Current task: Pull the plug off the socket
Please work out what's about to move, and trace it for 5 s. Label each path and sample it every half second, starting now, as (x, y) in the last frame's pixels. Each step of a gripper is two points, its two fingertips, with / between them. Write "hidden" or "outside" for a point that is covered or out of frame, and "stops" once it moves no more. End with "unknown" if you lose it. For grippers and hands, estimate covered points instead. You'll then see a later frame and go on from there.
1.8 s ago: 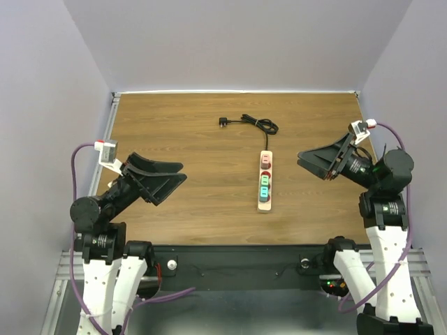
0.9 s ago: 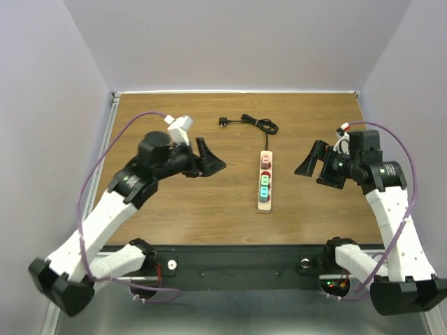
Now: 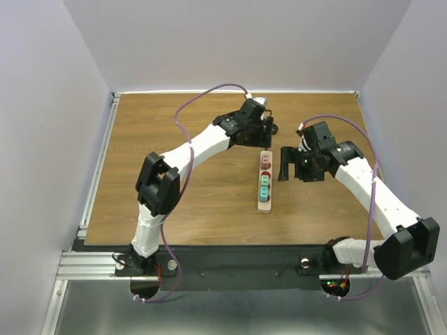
white power strip: (265, 181) (265, 181) (265, 181) (265, 181) (265, 181) (262, 177) (244, 166) (237, 164) (240, 167) stops
blue plug: (264, 193) (264, 193) (264, 193) (263, 193) hidden (256, 186) (242, 177) (238, 175) (242, 179) stops
green plug: (265, 181) (265, 181) (265, 181) hidden hidden (256, 173) (241, 165) (236, 164) (240, 167) stops
robot's left gripper: (253, 143)/(271, 144) (251, 158)/(269, 162) (260, 163)/(277, 167) (259, 166)/(275, 170) (263, 167)/(270, 169) (261, 165)/(268, 166) (231, 149)/(237, 148) (231, 156)/(239, 154) (236, 158)/(249, 155) (238, 161)/(245, 159) (242, 161)/(242, 161)
robot's right gripper: (278, 179)/(301, 180) (281, 180)/(305, 182) (276, 181)/(300, 182) (252, 198)/(276, 194) (254, 194)/(278, 191) (262, 189)/(287, 189) (263, 190)/(288, 189) (256, 194)/(280, 190) (248, 190)/(271, 183) stops

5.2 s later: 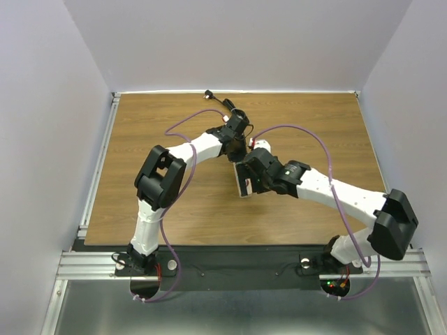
robot's left gripper: (246, 160)/(246, 160) (247, 160)/(247, 160) (249, 159)/(249, 159) (246, 165)/(246, 165) (241, 147)/(241, 147) (239, 163)/(239, 163) (237, 161)/(237, 161) (236, 164)/(236, 164) (238, 164)/(238, 164) (240, 164)/(240, 164) (242, 163)/(242, 163)
robot's right gripper: (242, 187)/(265, 181) (236, 183)/(256, 177) (236, 175)/(257, 171) (241, 167)/(262, 163) (245, 168)/(267, 163) (247, 169)/(268, 164) (244, 172)/(266, 167) (239, 184)/(259, 178) (233, 189)/(250, 182) (234, 185)/(244, 182) (241, 182)/(248, 180)

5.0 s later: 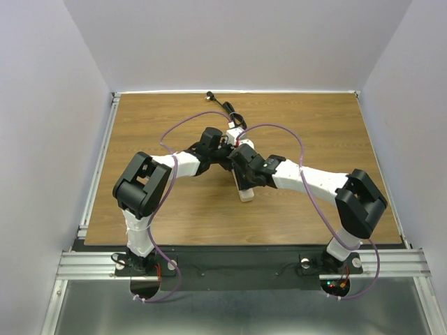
white power strip: (240, 171) (244, 169) (248, 167) (249, 166) (249, 166) (251, 165) (253, 164) (252, 169) (248, 172) (250, 173) (252, 174)
robot's left gripper: (242, 164)/(242, 164) (247, 163)/(247, 163) (252, 162)/(252, 162) (255, 161)/(255, 161) (257, 162)/(257, 162) (260, 163)/(260, 163) (264, 162)/(264, 162) (261, 163)/(261, 163) (250, 163)/(250, 163) (242, 157)/(242, 157) (248, 180)/(248, 180)
robot's right gripper: (240, 183)/(246, 181) (246, 179)/(253, 177) (251, 177)/(258, 174) (252, 175)/(259, 173) (253, 174)/(260, 172) (257, 170)/(264, 169) (262, 166)/(269, 165) (262, 169)/(270, 168) (257, 177)/(264, 177) (253, 185)/(260, 184) (249, 186)/(256, 185)

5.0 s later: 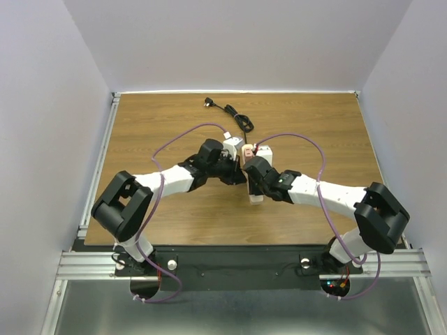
white power strip: (252, 174) (252, 174) (254, 174) (260, 173) (265, 168) (255, 169) (245, 172) (242, 172) (242, 171) (245, 166) (249, 163)
robot's left gripper: (246, 179)/(246, 179) (249, 185)/(249, 185) (250, 184)/(250, 184) (253, 185)/(253, 185) (263, 185)/(263, 185) (256, 182)/(256, 182) (236, 191)/(236, 191) (237, 182)/(237, 182) (240, 193)/(240, 193) (245, 197)/(245, 197) (250, 194)/(250, 194)
robot's right gripper: (249, 186)/(256, 185) (249, 186)/(255, 185) (249, 187)/(255, 186) (252, 186)/(259, 185) (259, 173)/(266, 172) (256, 167)/(263, 166) (245, 180)/(251, 180) (238, 180)/(245, 181) (237, 180)/(243, 181) (237, 179)/(244, 180) (240, 173)/(247, 174)

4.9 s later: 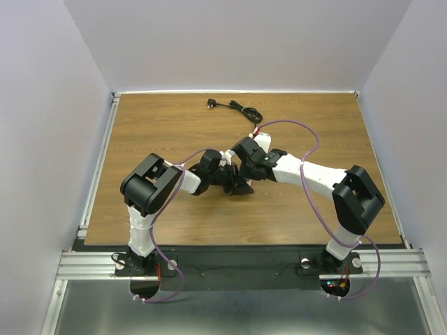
blue plug: hidden hidden (230, 148) (277, 153) (304, 166) (317, 174) (321, 176) (325, 178) stops
robot's left gripper: (250, 193)/(250, 193) (250, 193)/(250, 193) (251, 190)/(251, 190) (248, 184)/(248, 184) (238, 165)/(238, 165) (235, 161)/(235, 161) (238, 177)/(238, 177) (245, 182)/(245, 182) (253, 182)/(253, 182) (251, 188)/(251, 188) (248, 187)/(248, 187)
robot's right gripper: (240, 173)/(247, 174) (240, 172)/(247, 174) (227, 146)/(233, 147) (279, 148)/(285, 152) (304, 164)/(309, 168) (311, 160)/(330, 173) (276, 153)/(298, 162) (254, 145)/(276, 153) (244, 151)/(264, 157) (240, 159)/(255, 163) (241, 159)/(254, 164)

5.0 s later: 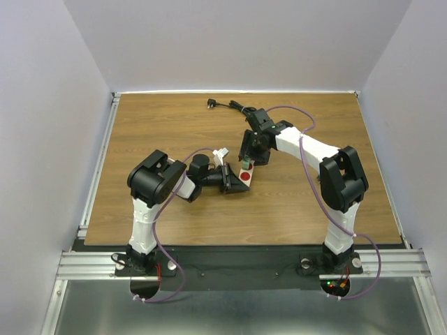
white power strip: (249, 163) (249, 163) (249, 163) (247, 152) (247, 154) (248, 159) (247, 162) (248, 161) (248, 161) (248, 157) (246, 152)
green plug: (247, 162) (247, 162) (247, 162) (246, 152) (247, 155) (248, 159) (248, 162) (248, 161) (248, 161) (247, 158) (247, 153)
robot's left gripper: (248, 187)/(248, 187) (250, 179)/(250, 179) (250, 180)/(250, 180) (252, 180)/(252, 180) (245, 185)/(245, 185) (243, 180)/(243, 180) (251, 177)/(251, 177) (255, 180)/(255, 180) (255, 181)/(255, 181) (251, 182)/(251, 182) (251, 167)/(251, 167)
robot's right gripper: (241, 159)/(254, 164) (242, 160)/(254, 163) (244, 159)/(251, 161) (243, 149)/(249, 151) (244, 152)/(250, 153) (244, 160)/(250, 161) (243, 162)/(249, 163) (243, 161)/(249, 162) (244, 160)/(250, 161) (244, 158)/(250, 159) (242, 150)/(249, 151)

